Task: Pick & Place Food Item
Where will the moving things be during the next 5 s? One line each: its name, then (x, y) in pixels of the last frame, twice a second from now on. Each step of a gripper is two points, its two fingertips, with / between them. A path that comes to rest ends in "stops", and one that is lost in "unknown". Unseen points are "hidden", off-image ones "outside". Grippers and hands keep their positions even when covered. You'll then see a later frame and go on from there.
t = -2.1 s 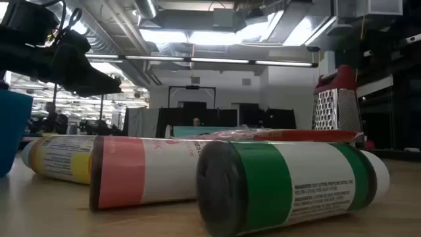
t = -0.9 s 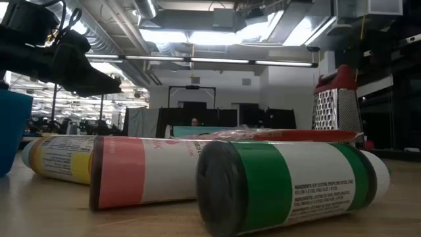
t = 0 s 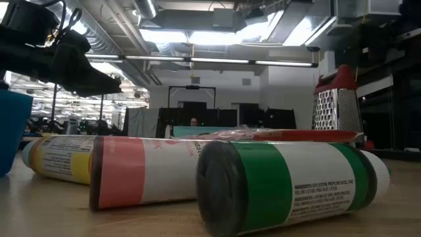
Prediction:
robot's left gripper: (121, 91)/(120, 86) (120, 86)/(121, 91) (123, 84)/(123, 79) (123, 70)/(126, 64) (124, 75)/(126, 68) (124, 82)/(124, 73) (126, 95)/(126, 88) (129, 89)/(129, 83) stops
robot's right gripper: (404, 1)/(361, 24) (362, 17)/(340, 34) outside/(342, 12) (329, 25)/(323, 44) (318, 33)/(315, 51) (308, 38)/(308, 50) (265, 68)/(268, 82) (281, 123)/(285, 143) (286, 119)/(288, 142) (288, 123)/(289, 143) (286, 134)/(288, 152)

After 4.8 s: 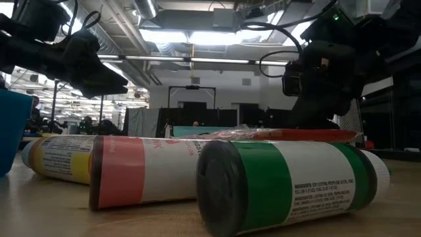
red popcorn packet: (276, 136) (276, 135) (271, 130) (195, 97) (200, 92) (205, 93) (203, 95) (203, 116) (207, 129) (205, 142) hidden
light teal plastic bin: (222, 139) (222, 139) (222, 139) (222, 139) (222, 139) (222, 139) (222, 139) (219, 139) (213, 138) stops
robot's left gripper: (128, 91)/(128, 84) (128, 91)/(128, 84) (128, 91)/(128, 84) (130, 85)/(130, 78) (130, 85)/(131, 79) (130, 85)/(131, 79) (130, 85)/(131, 79) (130, 85)/(131, 79) (128, 90)/(129, 84) (128, 90)/(129, 84) (132, 69)/(134, 65)
robot's right gripper: (286, 125)/(288, 144) (281, 135)/(283, 152) (273, 138)/(273, 139) (209, 49)/(209, 50) (207, 56)/(207, 56) (214, 64)/(214, 64) (213, 59)/(213, 59) (215, 96)/(215, 96) (222, 113)/(222, 113) (225, 120)/(229, 121) (226, 70)/(236, 77)

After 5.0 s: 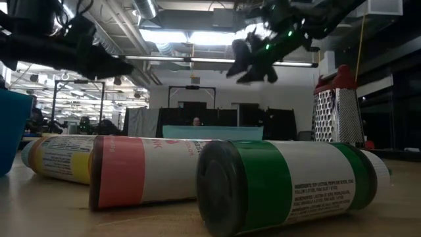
yellow and blue soft item: hidden hidden hidden hidden hidden hidden hidden hidden hidden (184, 141) (220, 85)
robot's left gripper: (132, 69)/(134, 65) (147, 51)/(147, 45) (183, 58)/(183, 56) (187, 61)/(191, 58) (177, 76)/(182, 75) (142, 85)/(143, 82) (141, 78)/(139, 75) (150, 82)/(146, 81) (150, 83)/(146, 82) stops
robot's right gripper: (226, 70)/(236, 77) (222, 34)/(226, 44) (231, 37)/(230, 52) (261, 96)/(261, 102) (229, 101)/(234, 107) (209, 110)/(216, 118) (208, 136)/(217, 142) (202, 130)/(212, 139) (193, 151)/(205, 157) (181, 142)/(183, 143) (224, 85)/(224, 85)

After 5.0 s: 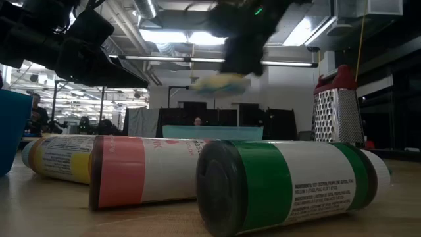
yellow and blue soft item: (220, 85) (382, 34) hidden hidden hidden hidden hidden hidden hidden hidden hidden
robot's left gripper: (148, 85)/(144, 84) (151, 75)/(146, 73) (154, 65)/(149, 63) (154, 65)/(149, 63) (154, 66)/(149, 64) (153, 67)/(148, 64) (154, 65)/(148, 62) (154, 66)/(148, 63) stops
robot's right gripper: (224, 85)/(224, 85) (379, 42)/(380, 42) outside outside outside outside outside outside outside outside outside

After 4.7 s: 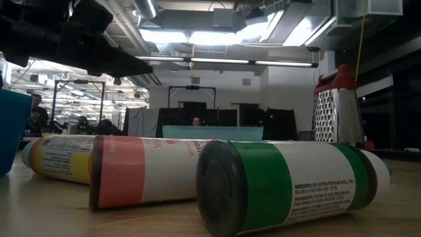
yellow and brown soft item: hidden hidden hidden hidden hidden hidden hidden hidden hidden (167, 76) (342, 38)
robot's left gripper: (153, 69)/(148, 66) (153, 67)/(148, 64) (156, 51)/(150, 44) (139, 99)/(127, 94) (119, 103)/(107, 103) (123, 90)/(118, 85) (118, 84)/(113, 79) (115, 92)/(109, 88) (115, 92)/(109, 88) (116, 90)/(110, 86) (117, 83)/(110, 78)
robot's right gripper: outside outside (304, 59)/(315, 66) (215, 65)/(226, 71) (193, 55)/(205, 66) (144, 94)/(157, 109) (95, 121)/(115, 137) (97, 145)/(112, 153) (106, 134)/(107, 134) (184, 66)/(184, 66) (383, 12)/(383, 12)

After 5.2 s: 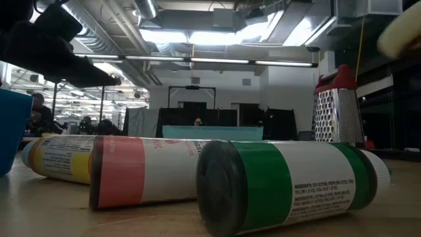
robot's left gripper: (117, 82)/(108, 76) (114, 80)/(100, 74) (113, 79)/(99, 73) (115, 74)/(101, 67) (114, 74)/(100, 66) (113, 74)/(98, 65) (113, 75)/(98, 67) (113, 75)/(98, 67) (117, 61)/(102, 52) (116, 66)/(100, 58) (115, 68)/(100, 60)
robot's right gripper: outside outside outside outside outside outside outside outside outside (244, 56)/(256, 63) (228, 115)/(239, 118)

